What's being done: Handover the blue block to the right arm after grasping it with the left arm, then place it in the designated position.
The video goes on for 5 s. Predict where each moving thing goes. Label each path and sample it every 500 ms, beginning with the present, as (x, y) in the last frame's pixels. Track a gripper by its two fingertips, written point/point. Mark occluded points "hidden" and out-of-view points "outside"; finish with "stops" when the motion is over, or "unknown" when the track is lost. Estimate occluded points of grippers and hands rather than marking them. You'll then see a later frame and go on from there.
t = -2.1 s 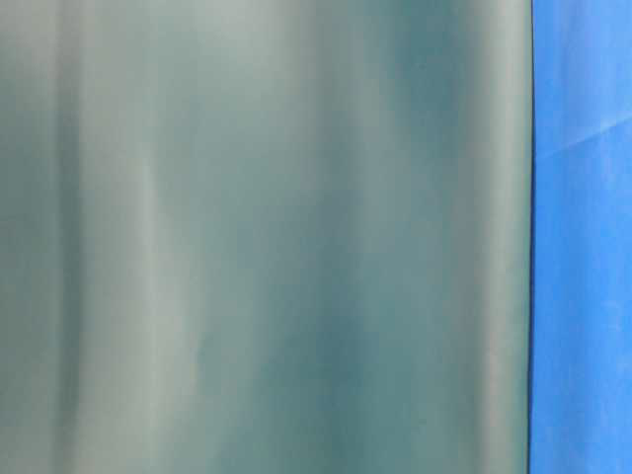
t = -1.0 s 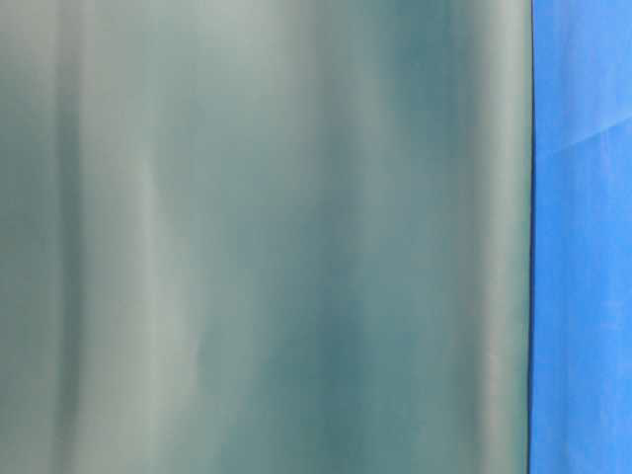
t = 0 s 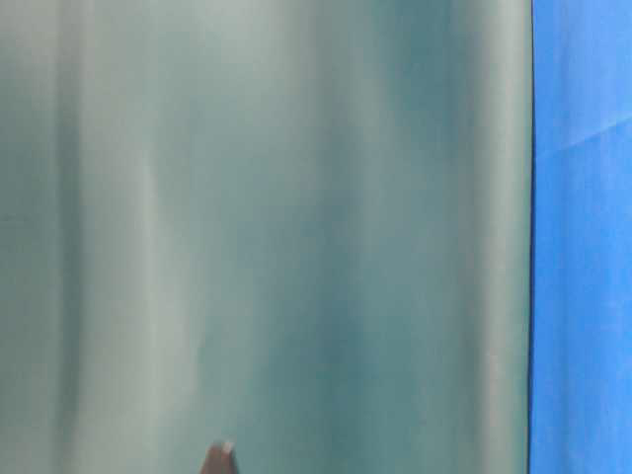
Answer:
left gripper: (216, 446)/(228, 445) (204, 235)/(230, 240) (214, 124)/(238, 149) (316, 116)/(322, 145) (419, 109)/(406, 140) (459, 107)/(439, 139) (460, 108)/(439, 140) (460, 110)/(439, 141) outside outside outside

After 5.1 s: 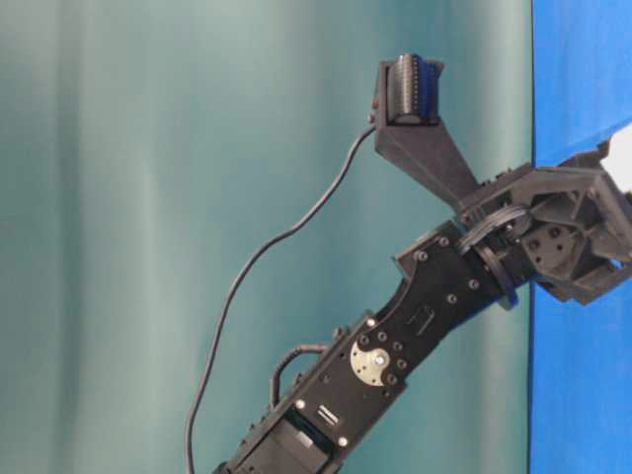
blue block: hidden hidden (575, 154) (488, 156) (376, 158) (351, 160) (345, 162) (316, 187) (266, 240) (216, 294) (203, 304)
left gripper: outside outside (624, 131)/(600, 158) (535, 134)/(513, 159) (418, 137)/(400, 161) (393, 137)/(375, 161) (385, 139)/(368, 162) (351, 159)/(339, 180) (287, 209)/(288, 224) (224, 258)/(237, 267) (208, 268)/(224, 276)

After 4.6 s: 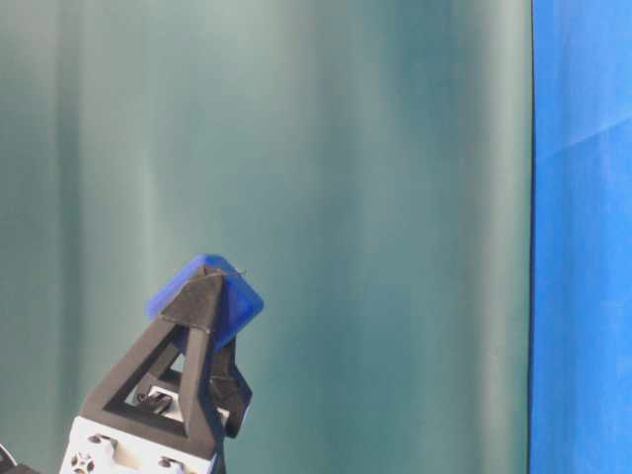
blue block: (205, 305) (202, 304) (199, 303) (195, 301) (195, 301) (195, 301) (195, 301) (195, 301) (193, 302) (189, 303) (186, 304)
left gripper: (210, 269)/(226, 276) (208, 267)/(224, 276) (205, 266)/(222, 275) (199, 265)/(217, 274) stops

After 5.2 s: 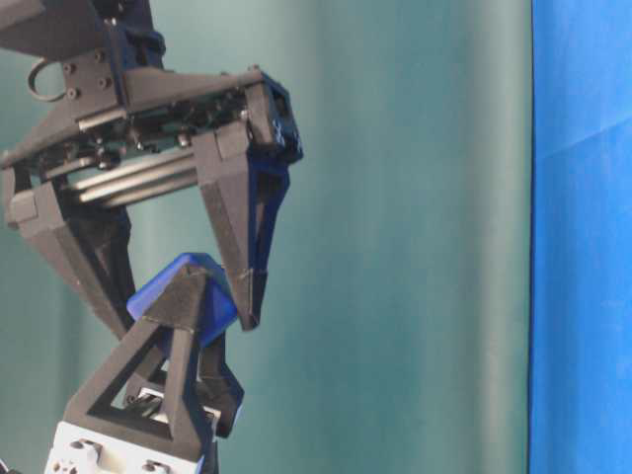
blue block: (185, 304) (182, 304) (178, 300) (179, 300) (182, 287) (174, 246) (159, 172) (147, 111) (151, 104) (167, 91) (186, 85)
left gripper: (195, 267)/(214, 276) (194, 266)/(213, 276) (194, 265)/(214, 276) (196, 265)/(216, 276) (183, 267)/(215, 291) (184, 274)/(216, 294) (181, 293)/(213, 297) (179, 309)/(210, 300) stops
right gripper: (250, 327)/(135, 349) (249, 338)/(145, 359) (242, 325)/(144, 349) (242, 323)/(146, 347) (244, 312)/(154, 335) (232, 273)/(146, 295) (214, 201)/(134, 225) (197, 141)/(126, 167) (184, 132)/(141, 157) (179, 120)/(174, 141) (196, 114)/(201, 133)

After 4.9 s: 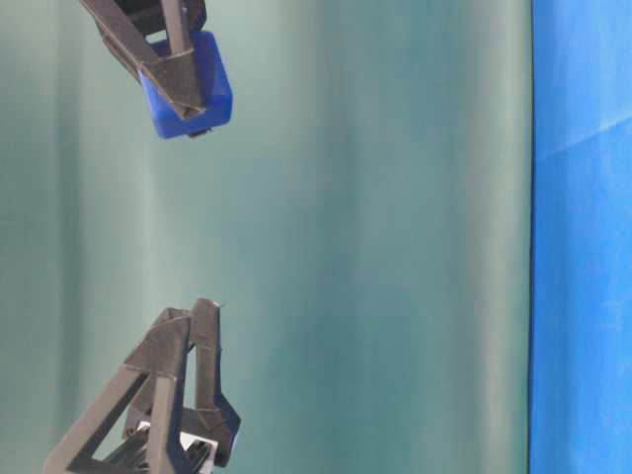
blue block: (186, 85) (190, 83) (193, 82) (220, 68) (270, 38) (299, 26) (310, 27) (410, 66) (528, 112) (630, 151) (630, 160)
right gripper: (196, 115)/(200, 133) (200, 114)/(204, 132) (204, 112)/(208, 132) (236, 96)/(238, 116) (293, 55)/(290, 81) (325, 38)/(318, 68) (339, 41)/(330, 71) (435, 79)/(427, 105) (547, 124)/(541, 146) (630, 160)/(630, 180) (630, 168)/(630, 184)

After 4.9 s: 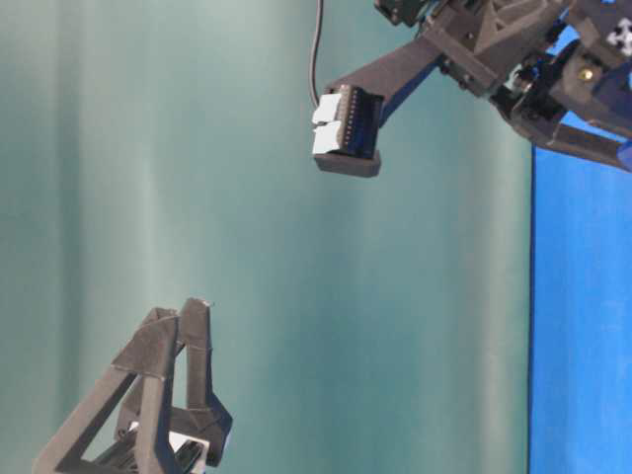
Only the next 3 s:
right gripper: (630, 168)/(630, 184) outside outside (630, 153)/(630, 183) (481, 119)/(466, 146) (293, 49)/(294, 87) (241, 31)/(252, 67)

